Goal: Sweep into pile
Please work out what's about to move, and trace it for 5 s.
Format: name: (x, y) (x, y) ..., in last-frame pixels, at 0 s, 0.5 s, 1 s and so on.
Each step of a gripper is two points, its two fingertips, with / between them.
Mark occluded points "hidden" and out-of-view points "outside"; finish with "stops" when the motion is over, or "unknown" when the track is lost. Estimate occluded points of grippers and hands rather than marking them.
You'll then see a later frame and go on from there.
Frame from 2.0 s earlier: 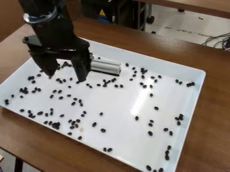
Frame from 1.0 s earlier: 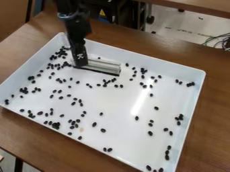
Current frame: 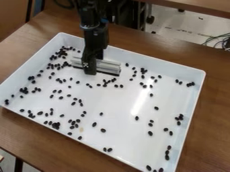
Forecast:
silver metal sweeper bar: (96, 66) (94, 67) (82, 63) (59, 53) (51, 55) (48, 59) (55, 67) (79, 78) (102, 89) (129, 105) (139, 106)
black beans: (94, 96) (94, 96) (94, 96) (94, 96) (94, 96) (94, 96) (96, 96) (100, 98) (104, 100) (111, 104) (120, 112)
black robot gripper: (90, 74)/(98, 60) (93, 73)/(96, 66) (84, 69)/(83, 62) (64, 58)/(58, 52) (57, 59)/(50, 53) (54, 62)/(46, 57) (61, 68)/(53, 64) (85, 80)/(76, 75) (108, 92)/(99, 86) (136, 109)/(127, 102) (145, 111)/(137, 103)

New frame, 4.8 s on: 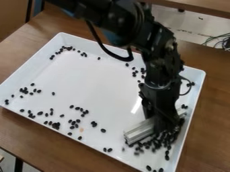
silver metal sweeper bar: (156, 125) (113, 82) (73, 61) (57, 55) (57, 58) (52, 56) (50, 56) (53, 58) (71, 69) (112, 93) (154, 116)
black beans: (119, 112) (121, 113) (121, 113) (121, 113) (121, 113) (121, 113) (121, 113) (121, 113) (122, 113) (124, 115) (127, 116)
black robot gripper: (164, 132)/(154, 122) (119, 85)/(111, 79) (79, 64)/(70, 59) (63, 58)/(54, 53) (62, 60)/(53, 55) (58, 58)/(49, 53) (56, 58)/(47, 53) (59, 60)/(50, 55) (77, 71)/(68, 65) (118, 96)/(110, 89) (158, 121)/(152, 112)

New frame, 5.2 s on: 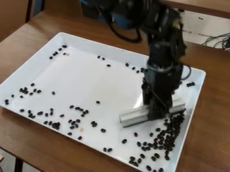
silver metal sweeper bar: (153, 112) (129, 79) (106, 70) (109, 73) (110, 73) (152, 88) (162, 93) (142, 106) (123, 103) (122, 101) (121, 100)
black beans: (127, 116) (127, 116) (127, 116) (127, 116) (127, 116) (130, 118) stops
black robot gripper: (157, 119)/(151, 110) (133, 85)/(127, 77) (111, 74)/(103, 67) (115, 77)/(107, 70) (118, 76)/(110, 70) (161, 95)/(153, 86) (170, 99)/(162, 89) (149, 112)/(143, 102) (131, 111)/(125, 101) (129, 107)/(125, 98) (133, 101)/(125, 86)

